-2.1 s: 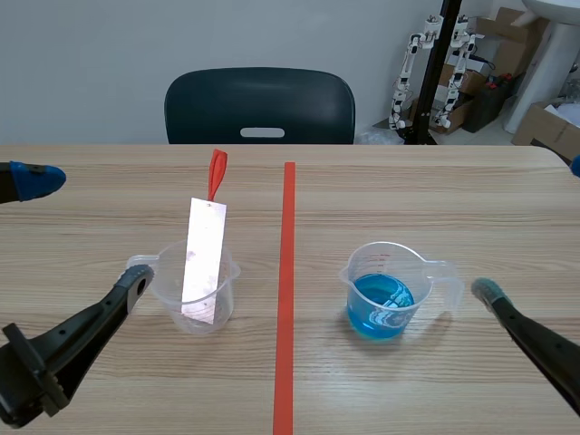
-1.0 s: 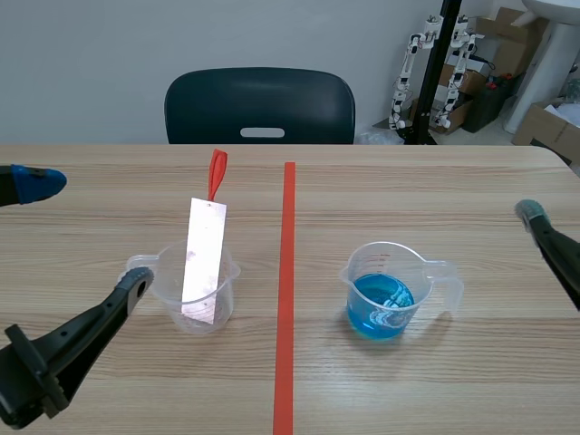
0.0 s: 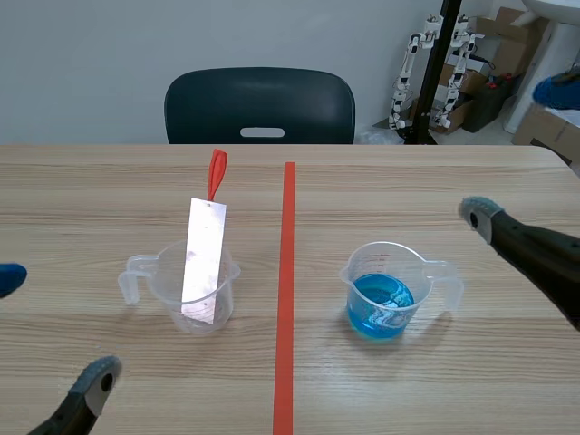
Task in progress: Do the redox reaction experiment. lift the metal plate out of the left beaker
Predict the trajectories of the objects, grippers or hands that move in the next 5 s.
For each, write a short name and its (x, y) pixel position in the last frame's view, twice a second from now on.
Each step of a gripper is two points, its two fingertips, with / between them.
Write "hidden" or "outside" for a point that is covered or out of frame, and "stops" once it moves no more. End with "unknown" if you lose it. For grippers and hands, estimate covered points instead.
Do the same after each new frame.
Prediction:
robot's left gripper: (18, 287)/(100, 364) outside outside outside outside outside stops
robot's right gripper: (480, 205)/(549, 98) (448, 225)/(497, 104) (454, 194)/(529, 95) (374, 249)/(436, 151) (360, 231)/(419, 143) (335, 210)/(394, 143) (306, 205)/(363, 154) (265, 216)/(319, 173) (213, 229)/(267, 185) (199, 229)/(253, 189) (180, 235)/(236, 195)

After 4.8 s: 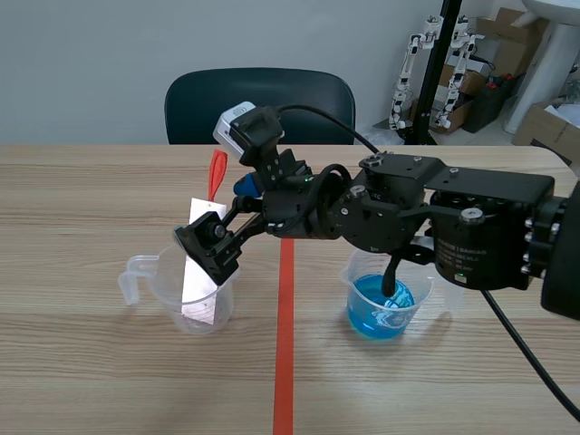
metal plate with red ribbon: (203, 259) (203, 259) (197, 262) (188, 268) (167, 246) (149, 186) (141, 145) (136, 148) (140, 153) stops
robot's right gripper: (187, 229)/(242, 190) (191, 224)/(223, 202) (203, 213)/(205, 212) (182, 225)/(183, 224) (161, 213)/(162, 212) (141, 125)/(142, 124) (121, 79)/(122, 78) (125, 81)/(126, 80) (128, 87)/(129, 86) stops

